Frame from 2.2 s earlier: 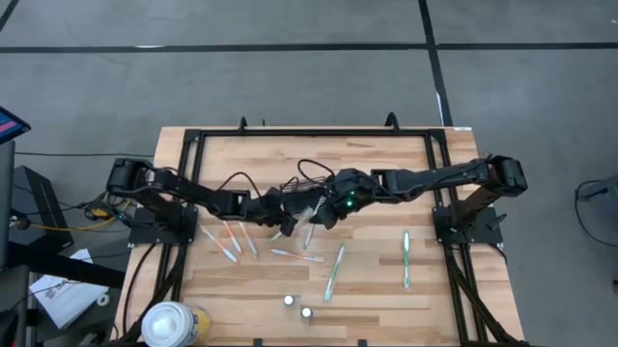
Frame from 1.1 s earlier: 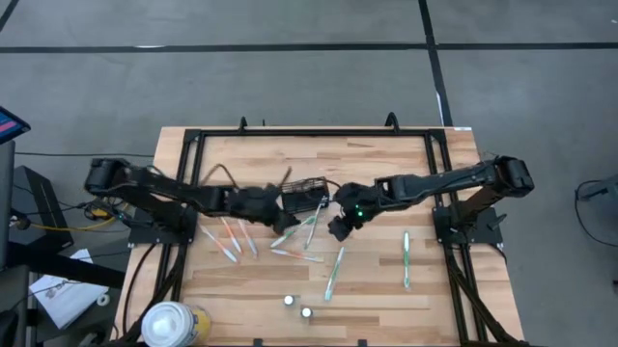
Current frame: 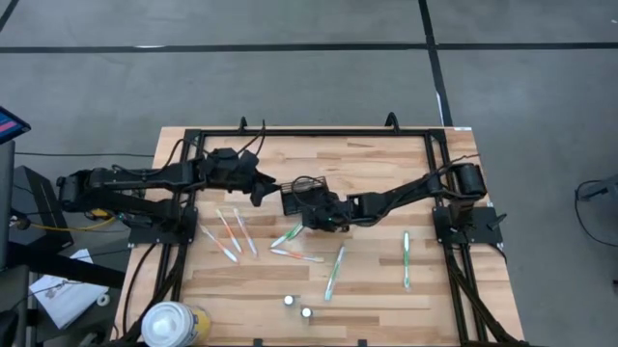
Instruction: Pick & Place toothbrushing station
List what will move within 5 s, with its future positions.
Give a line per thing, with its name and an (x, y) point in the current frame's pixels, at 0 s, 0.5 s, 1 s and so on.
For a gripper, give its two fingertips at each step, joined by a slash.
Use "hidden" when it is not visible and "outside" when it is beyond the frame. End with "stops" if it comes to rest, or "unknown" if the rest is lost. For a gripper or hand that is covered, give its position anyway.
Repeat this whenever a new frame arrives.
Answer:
black wire basket: (304, 196) (303, 195) (303, 192) (293, 193) (282, 211) (284, 223) (277, 223) (275, 232) (271, 249) (276, 234) (277, 217)
green toothbrush: (305, 223) (304, 222) (302, 218) (300, 228) (289, 249) (304, 263) (298, 271) (299, 274) (299, 267) (299, 239) (300, 225)
green toothbrush: (292, 231) (292, 231) (292, 231) (315, 252) stops
orange toothbrush: (296, 255) (296, 255) (296, 255) (298, 264) (302, 271) stops
robot's left gripper: (276, 181)/(280, 188) (274, 177)/(278, 184) (271, 180)/(276, 186) (271, 180)/(276, 186) (272, 180)/(277, 186) (284, 184)/(289, 190) (287, 186)/(292, 191) (288, 184)/(293, 190) (288, 178)/(293, 183) (288, 178)/(293, 183) (285, 167)/(290, 173)
robot's right gripper: (305, 224)/(313, 226) (308, 210)/(316, 212) (307, 203)/(313, 205) (305, 209)/(306, 209) (290, 232)/(290, 232) (301, 247)/(301, 247) (295, 259)/(295, 260) (289, 256)/(289, 256) (294, 259)/(294, 259) (293, 218)/(293, 218) (293, 204)/(293, 204)

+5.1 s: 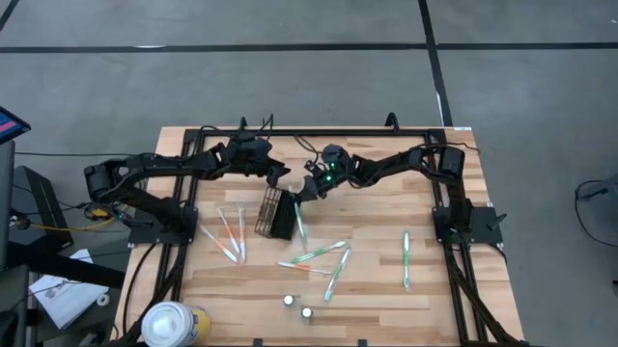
black wire basket: (277, 213) (287, 210) (290, 211) stops
green toothbrush: (300, 222) (312, 225) (318, 228) (323, 230) (337, 232) (348, 225) (337, 206) (323, 183) (308, 159) (290, 163) (290, 164)
robot's left gripper: (285, 166)/(291, 171) (287, 169)/(292, 173) (292, 181)/(297, 186) (297, 195)/(301, 198) (296, 209)/(296, 209) (298, 203)/(298, 203) (307, 193)/(309, 196) (300, 148)/(301, 152) (237, 112)/(241, 115) (244, 117)/(247, 122) (246, 119)/(249, 124)
robot's right gripper: (293, 199)/(293, 199) (306, 209)/(306, 209) (309, 216)/(309, 216) (313, 219)/(313, 219) (321, 224)/(321, 224) (340, 222)/(340, 222) (329, 208)/(329, 207) (308, 163)/(308, 163) (302, 146)/(302, 146) (288, 155)/(288, 155) (286, 157)/(286, 157)

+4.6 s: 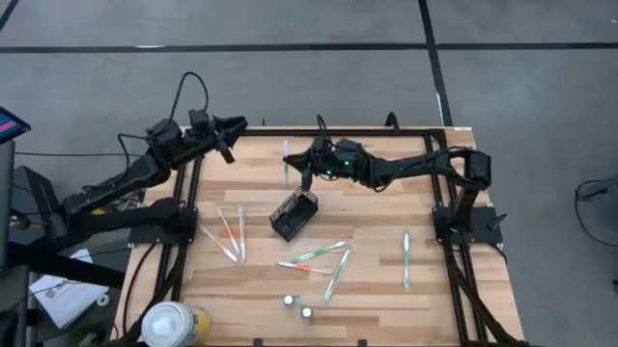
green toothbrush: (286, 165) (291, 164) (295, 166) (298, 171) (300, 177) (298, 181) (297, 185) (300, 187) stops
robot's left gripper: (244, 118)/(248, 123) (246, 120)/(249, 125) (246, 120)/(249, 125) (246, 120)/(250, 125) (246, 120)/(250, 126) (247, 121)/(250, 127) (250, 129)/(253, 134) (251, 129)/(254, 135) (251, 130)/(254, 136) (258, 145)/(259, 151) (266, 154)/(268, 159)
robot's right gripper: (285, 156)/(285, 156) (288, 156)/(288, 156) (293, 156)/(293, 156) (295, 167)/(295, 167) (300, 166)/(300, 166) (294, 172)/(294, 172) (292, 176)/(294, 174) (293, 174)/(294, 172) (293, 171)/(296, 166) (320, 160)/(323, 154) (333, 225)/(334, 218)

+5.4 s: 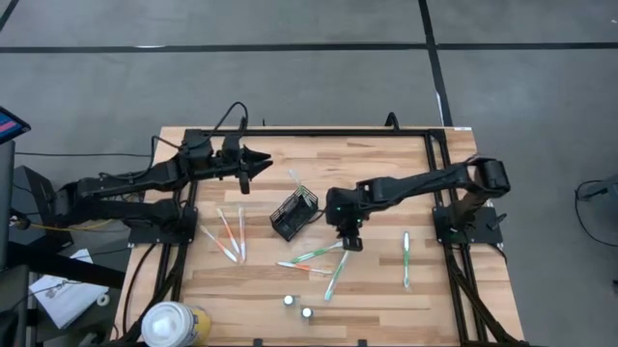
robot's left gripper: (271, 157)/(273, 162) (270, 155)/(272, 160) (270, 160)/(272, 166) (270, 160)/(271, 166) (272, 176)/(271, 182) (271, 179)/(270, 185) (271, 183)/(269, 189) (270, 181)/(268, 187) (270, 180)/(268, 187) (270, 180)/(268, 186) (271, 173)/(270, 179)
robot's right gripper: (338, 239)/(337, 233) (337, 243)/(336, 238) (325, 238)/(326, 233) (304, 223)/(307, 226) (298, 249)/(303, 252) (305, 227)/(310, 230) (300, 213)/(305, 216) (295, 217)/(301, 218) (336, 233)/(342, 230) (337, 253)/(342, 248) (338, 238)/(339, 231)

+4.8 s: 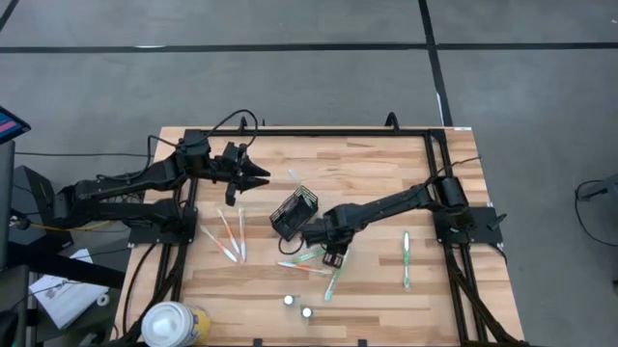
green toothbrush: (319, 253) (319, 253) (319, 253) (319, 253) (318, 246) (327, 244) (329, 222) (318, 190) (297, 183) (295, 175) (284, 175)
robot's left gripper: (270, 175)/(269, 182) (271, 172)/(270, 178) (271, 172)/(270, 178) (271, 167)/(271, 174) (272, 166)/(272, 172) (272, 166)/(272, 172) (272, 166)/(272, 172) (272, 160)/(272, 166) (277, 162)/(278, 167) (283, 157)/(282, 162) (284, 156)/(283, 161)
robot's right gripper: (339, 246)/(341, 239) (338, 242)/(339, 235) (335, 253)/(336, 246) (341, 247)/(341, 240) (341, 245)/(341, 240) (341, 246)/(341, 245) (370, 252)/(370, 251) (332, 217)/(332, 217) (306, 211)/(306, 211) (303, 204)/(303, 204) (296, 199)/(296, 199)

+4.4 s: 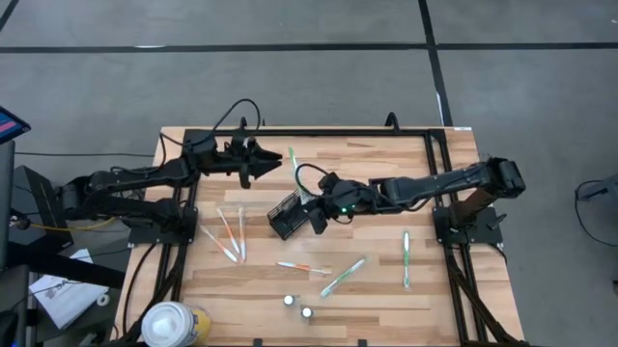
green toothbrush: (297, 175) (286, 175) (275, 175) (275, 168) (277, 163) (278, 163) (280, 164) (287, 173) (292, 179) (296, 185) (299, 194)
robot's left gripper: (282, 157)/(282, 163) (284, 157)/(283, 162) (284, 155)/(282, 160) (283, 155)/(282, 160) (283, 154)/(281, 158) (282, 156)/(282, 157) (281, 153)/(281, 153) (291, 165)/(291, 165) (296, 170)/(296, 171) (301, 174)/(300, 175) (305, 186)/(305, 187)
robot's right gripper: (304, 206)/(304, 206) (298, 196)/(298, 196) (282, 203)/(282, 203) (289, 196)/(289, 196) (288, 191)/(288, 191) (289, 190)/(289, 190) (296, 184)/(300, 180) (327, 162)/(335, 154) stops

